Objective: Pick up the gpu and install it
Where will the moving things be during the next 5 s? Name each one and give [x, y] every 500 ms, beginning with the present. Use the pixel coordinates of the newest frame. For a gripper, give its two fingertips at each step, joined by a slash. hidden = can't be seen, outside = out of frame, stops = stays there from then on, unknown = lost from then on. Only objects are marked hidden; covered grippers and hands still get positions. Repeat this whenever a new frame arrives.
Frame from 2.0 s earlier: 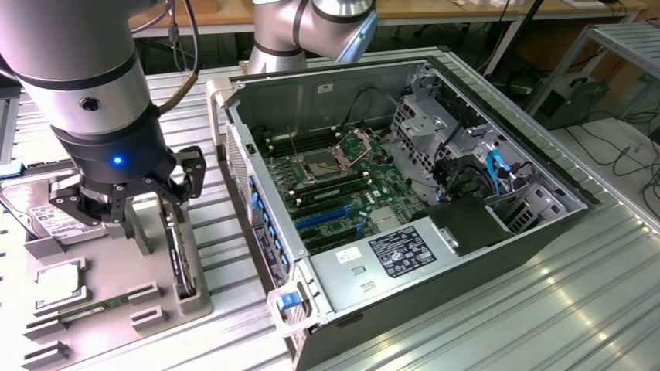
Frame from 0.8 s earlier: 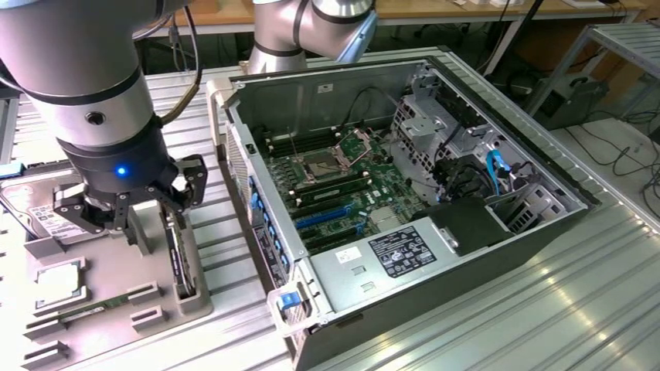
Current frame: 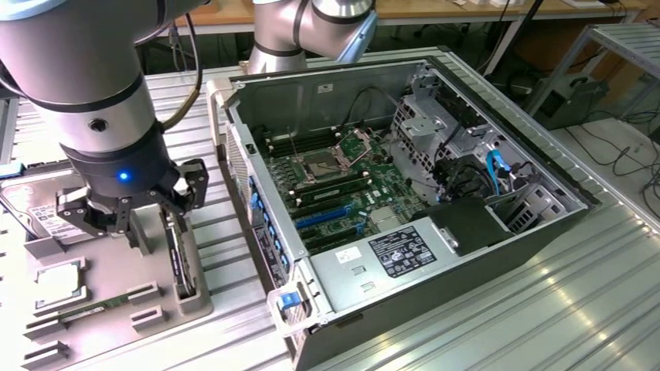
gripper: [181, 228]/[138, 241] [182, 229]/[138, 242] [183, 230]/[139, 243] [186, 234]/[142, 247] [188, 237]/[145, 249] [189, 240]/[147, 253] [190, 242]/[148, 254] [190, 242]/[148, 255] stops

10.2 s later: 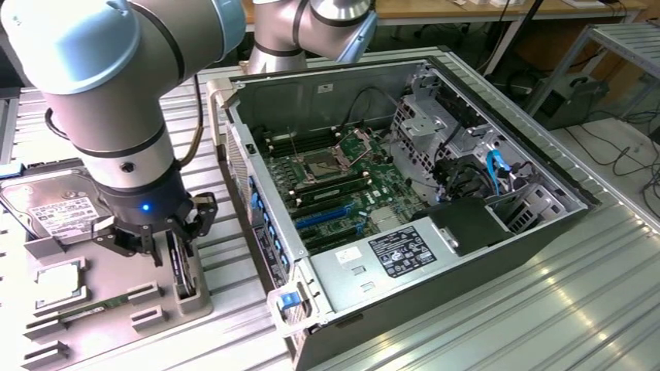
gripper: [189, 253]/[161, 261] [190, 253]/[163, 261] [191, 252]/[164, 261] [191, 252]/[164, 260] [191, 253]/[164, 260] [186, 254]/[170, 259] [186, 254]/[172, 259] [186, 254]/[172, 258] [186, 254]/[172, 258] [185, 250]/[171, 254] [183, 246]/[169, 250]

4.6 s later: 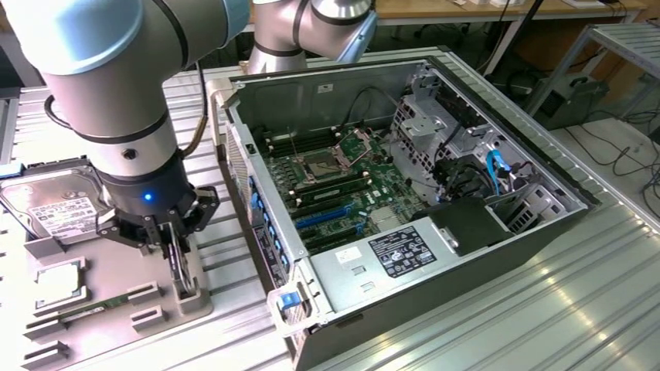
graphics card: [176, 253] [174, 246] [172, 241] [170, 237] [169, 234] [168, 231] [167, 229] [166, 228] [166, 226] stops
gripper: [184, 249]/[170, 253] [183, 245]/[168, 249] [180, 236]/[165, 240] [178, 231]/[163, 235] [178, 229]/[162, 233] [177, 227]/[161, 232] [177, 226]/[161, 230] [176, 225]/[160, 229] [175, 223]/[159, 227] stops

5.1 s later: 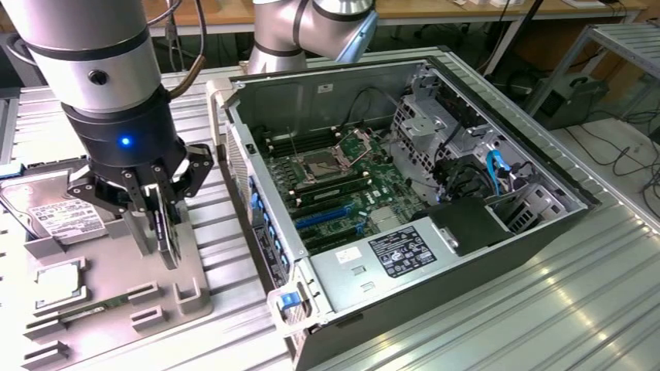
graphics card: [164, 222] [163, 220] [163, 218] [162, 216] [161, 215] [161, 211] [160, 209] [159, 207] [158, 205] stops
gripper: [174, 219]/[158, 223] [174, 217]/[157, 222] [173, 217]/[157, 221] [173, 215]/[156, 219] [172, 213]/[155, 217] [171, 211]/[154, 215] [171, 208]/[153, 213] [170, 206]/[152, 210] [169, 204]/[152, 208] stops

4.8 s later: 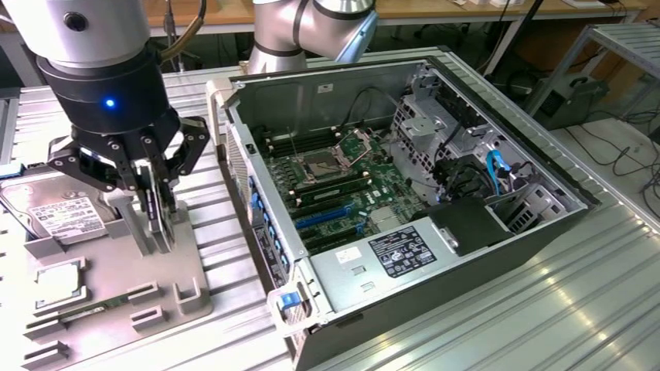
graphics card: [157, 202] [155, 200] [155, 198] [154, 196] [153, 194] [152, 192] [151, 190] [151, 188] [150, 185] [149, 182] [147, 177]
gripper: [168, 201]/[150, 205] [167, 198]/[149, 203] [167, 197]/[149, 201] [166, 195]/[148, 199] [165, 193]/[147, 197] [165, 191]/[146, 195] [164, 190]/[146, 194] [164, 188]/[145, 192] [163, 186]/[144, 190] [162, 182]/[143, 186] [161, 179]/[141, 183]

